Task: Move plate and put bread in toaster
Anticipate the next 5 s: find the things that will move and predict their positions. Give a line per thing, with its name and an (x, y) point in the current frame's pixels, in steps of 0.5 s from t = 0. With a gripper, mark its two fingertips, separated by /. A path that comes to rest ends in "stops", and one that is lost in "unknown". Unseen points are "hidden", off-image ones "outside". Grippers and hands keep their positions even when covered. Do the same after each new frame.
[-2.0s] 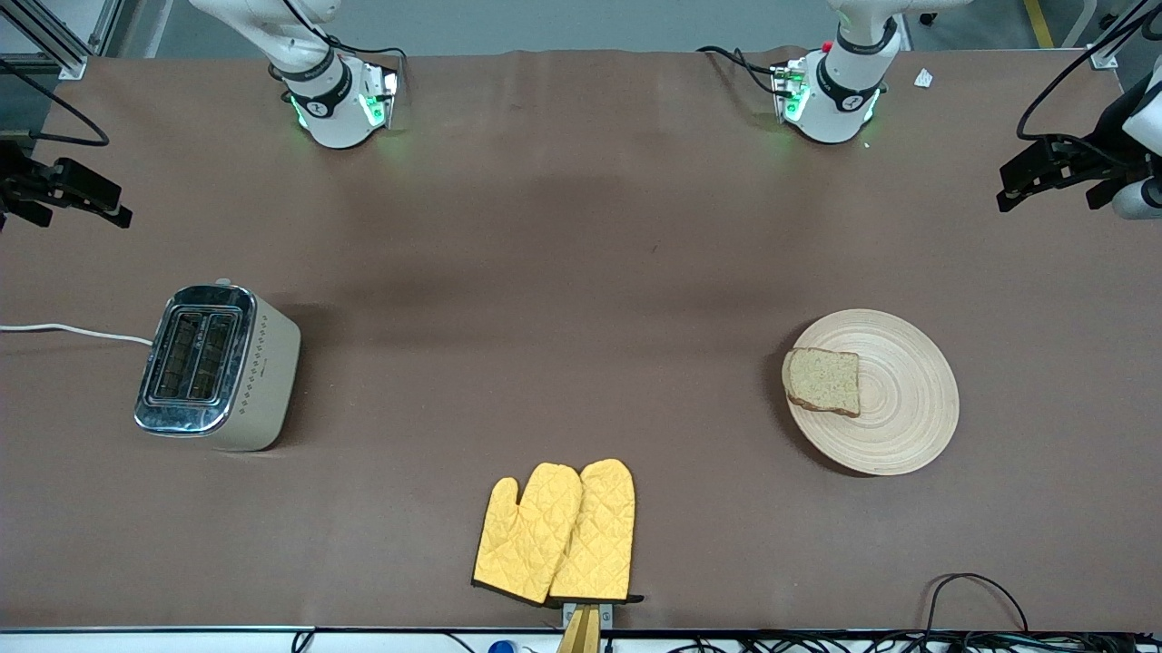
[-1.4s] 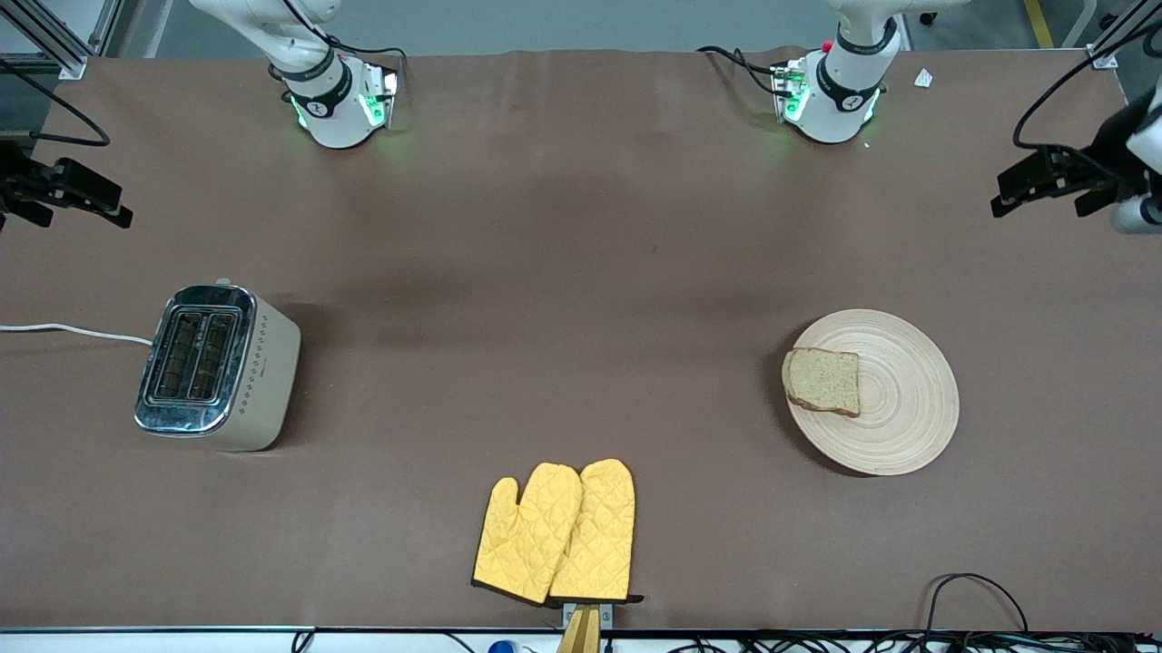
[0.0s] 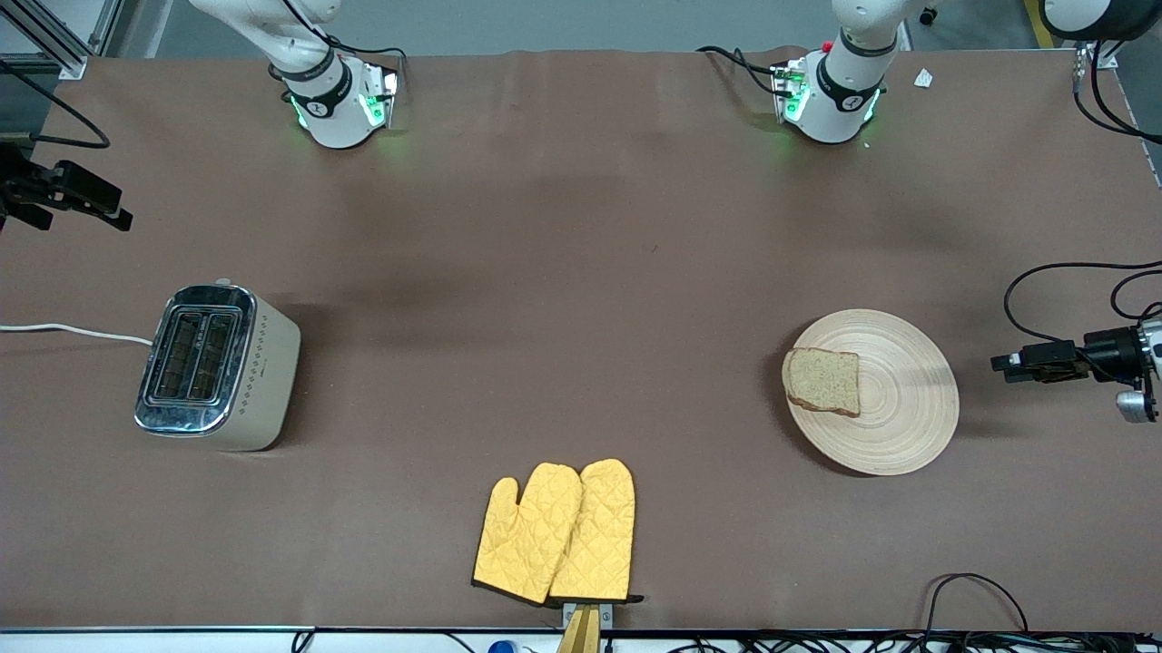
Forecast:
round wooden plate: (871, 392) (871, 392) (868, 392) (867, 392) (865, 392) (835, 386) (752, 370) (663, 367) (571, 375) (539, 364) (527, 363)
slice of bread: (822, 381) (822, 381) (818, 381) (816, 381) (813, 380) (786, 369) (707, 344) (621, 340) (531, 353) (501, 345) (487, 345)
robot's left gripper: (994, 366)/(1006, 377) (961, 371)/(968, 380) (940, 374)/(947, 383) (930, 381)/(936, 387) (927, 384)/(928, 385) (922, 395)/(922, 396) (837, 391)/(838, 393) (728, 381)/(729, 383) (638, 383)/(640, 384) (603, 371)/(605, 373) (590, 368)/(592, 369)
robot's right gripper: (52, 223)/(127, 224) (55, 223)/(128, 224) (55, 223)/(129, 224) (55, 223)/(129, 224) (54, 223)/(128, 224) (52, 223)/(126, 224) (50, 223)/(123, 225) (58, 260)/(126, 263) (177, 335)/(230, 335) (284, 358)/(334, 361) (353, 359)/(399, 363)

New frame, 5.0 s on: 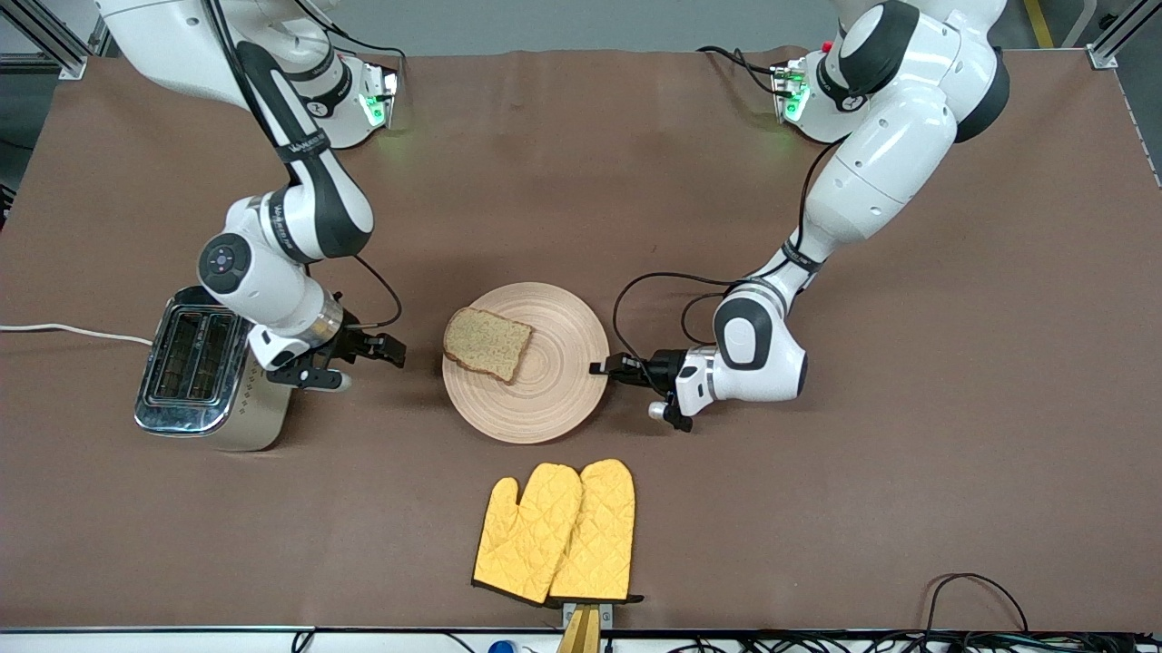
slice of bread: (487, 345) (485, 345) (485, 345) (485, 345) (484, 345) (456, 345) (408, 345) (296, 349) (217, 349) (184, 352) (184, 356)
robot's left gripper: (589, 368)/(591, 369) (587, 376)/(601, 383) (634, 423)/(659, 424) (674, 445)/(712, 435) (759, 429)/(810, 423) (878, 393)/(942, 384) (969, 346)/(1039, 339) (1032, 224)/(1115, 213) (994, 208)/(1073, 199) (974, 222)/(1051, 216) (968, 221)/(1045, 215)
robot's right gripper: (354, 358)/(400, 362) (387, 329)/(430, 338) (419, 314)/(462, 325) (441, 317)/(465, 324) (449, 322)/(459, 325) (451, 321)/(453, 322) (374, 319)/(377, 319) (260, 311)/(264, 312) (154, 311)/(158, 312) (119, 317)/(123, 318) (117, 321)/(121, 322)

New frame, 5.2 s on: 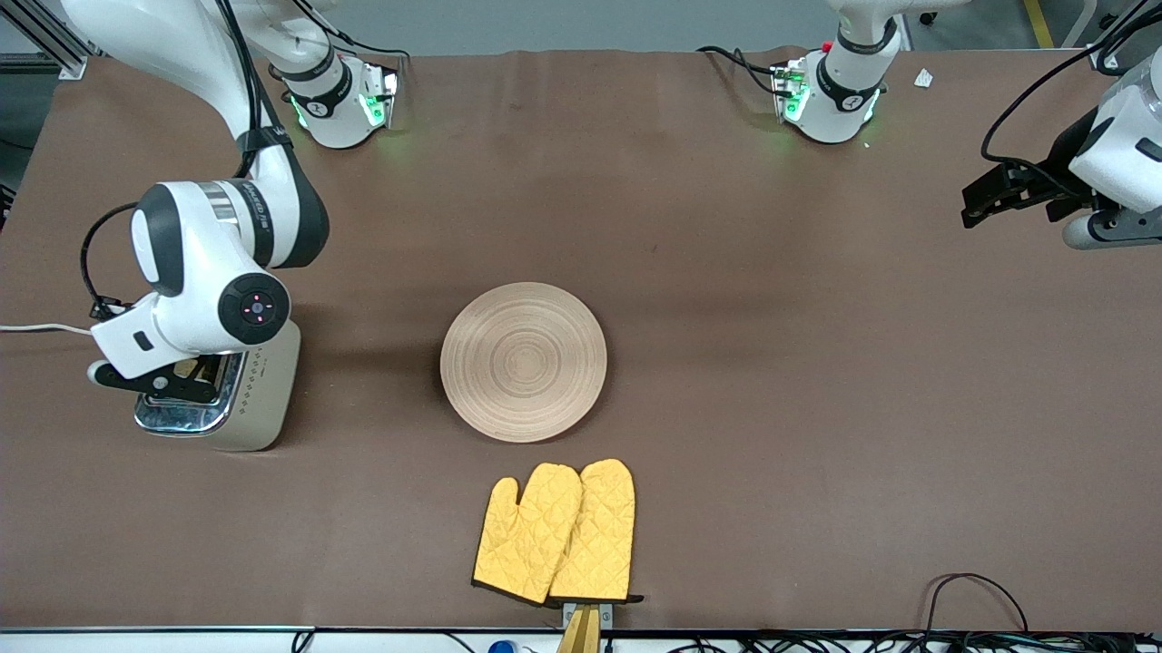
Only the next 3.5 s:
robot's right gripper: (126, 323)/(129, 324) (136, 326)/(140, 327) (153, 337)/(157, 338) (177, 340)/(184, 342) (163, 336)/(222, 353) (173, 310)/(242, 335) (73, 279)/(143, 301) (84, 264)/(154, 272)

